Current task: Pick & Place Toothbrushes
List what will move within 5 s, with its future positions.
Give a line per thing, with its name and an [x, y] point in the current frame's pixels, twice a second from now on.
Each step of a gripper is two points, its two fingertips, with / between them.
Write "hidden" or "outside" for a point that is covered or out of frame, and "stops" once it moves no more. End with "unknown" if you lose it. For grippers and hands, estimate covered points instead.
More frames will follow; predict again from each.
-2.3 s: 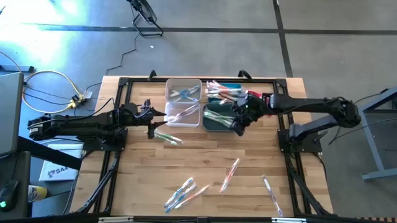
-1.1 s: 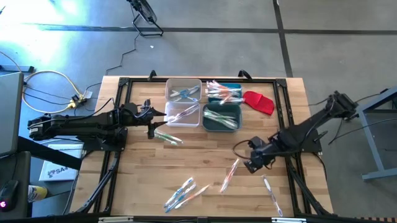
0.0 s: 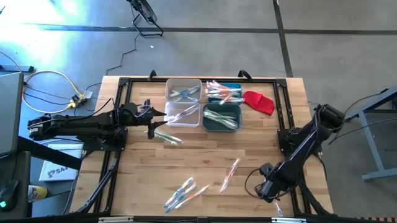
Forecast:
purple wrapped toothbrush: [272, 196] [272, 196] [272, 196] [272, 196] [272, 196] [268, 185] [263, 173] [259, 160] [255, 149] [245, 140] [231, 134]
robot's right gripper: [270, 190]/[277, 186] [267, 189]/[273, 186] [267, 188]/[272, 185] [267, 188]/[270, 186] [267, 186]/[267, 186] [266, 185]/[266, 184] [261, 168]/[261, 167] [250, 149]/[250, 148] [248, 139]/[249, 139] [244, 139]/[244, 138] [226, 137]/[226, 137]

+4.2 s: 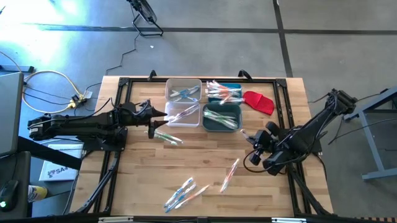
purple wrapped toothbrush: [254, 144] [240, 138] [225, 131] [220, 127] [218, 122] stops
robot's left gripper: [167, 115]/[169, 121] [168, 115]/[169, 121] [168, 112]/[169, 119] [170, 116]/[170, 122] [175, 114]/[176, 120] [184, 112]/[184, 118] [203, 119]/[203, 126] [214, 118]/[213, 125] [218, 118]/[218, 124] [218, 118]/[218, 125] [218, 121]/[218, 122]
robot's right gripper: [248, 137]/[248, 137] [238, 139]/[239, 139] [222, 132]/[222, 132] [217, 128]/[217, 127] [216, 121]/[216, 120] [216, 115]/[216, 114] [216, 116]/[216, 115] stops

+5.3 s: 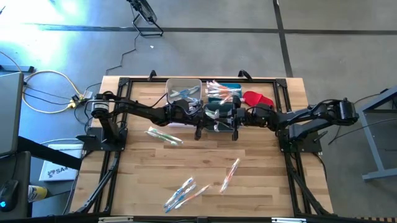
purple wrapped toothbrush: [216, 120] [216, 118] [215, 115] [188, 113] [182, 113] stops
robot's left gripper: [217, 122]/[217, 123] [217, 122]/[217, 122] [215, 118]/[215, 118] [199, 109]/[199, 110] [180, 110]/[181, 111] [178, 112]/[178, 112] [176, 114]/[176, 115] [177, 114]/[177, 115] [176, 112]/[178, 116] [181, 109]/[183, 114] [183, 111]/[185, 116]

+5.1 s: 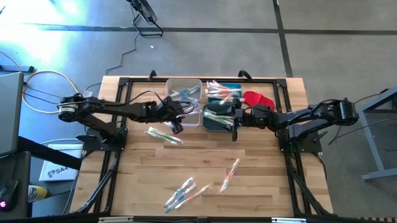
green wrapped toothbrush: [161, 138] [161, 138] [161, 138] [161, 138] [161, 138] [161, 138] [161, 138] [162, 138] [163, 139] [165, 137] [173, 120]
robot's left gripper: [183, 111]/[185, 116] [191, 115]/[192, 121] [184, 126]/[185, 131] [168, 129]/[170, 134] [170, 135]/[171, 140] [172, 139]/[172, 144] [172, 141]/[172, 146] [172, 145]/[172, 146] [175, 147]/[175, 148] [175, 140]/[175, 140] [182, 121]/[182, 121]

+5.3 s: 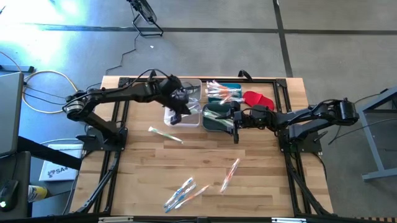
green wrapped toothbrush: [183, 113] [196, 111] [205, 112] [215, 114] [219, 115] stops
robot's left gripper: [190, 114]/[190, 114] [205, 106]/[205, 106] [214, 111]/[214, 111] [219, 113]/[219, 113] [223, 115]/[223, 115] stops

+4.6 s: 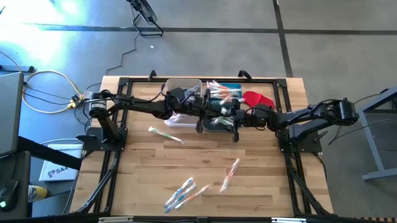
robot's left gripper: [225, 114]/[225, 114] [225, 114]/[225, 114] [225, 114]/[225, 114] [225, 115]/[225, 115] [225, 112]/[225, 114] [226, 109]/[225, 115] [225, 111]/[225, 117] [221, 112]/[220, 118] [206, 110]/[206, 116] [192, 109]/[192, 114] [185, 112]/[185, 117]
robot's right gripper: [216, 124]/[216, 117] [216, 124]/[216, 117] [216, 124]/[216, 117] [216, 119]/[216, 117] [216, 118]/[216, 117] [216, 118]/[216, 117] [216, 118]/[216, 117] [216, 116]/[217, 114] [220, 110]/[221, 109] [223, 111]/[224, 110] [220, 108]/[221, 107]

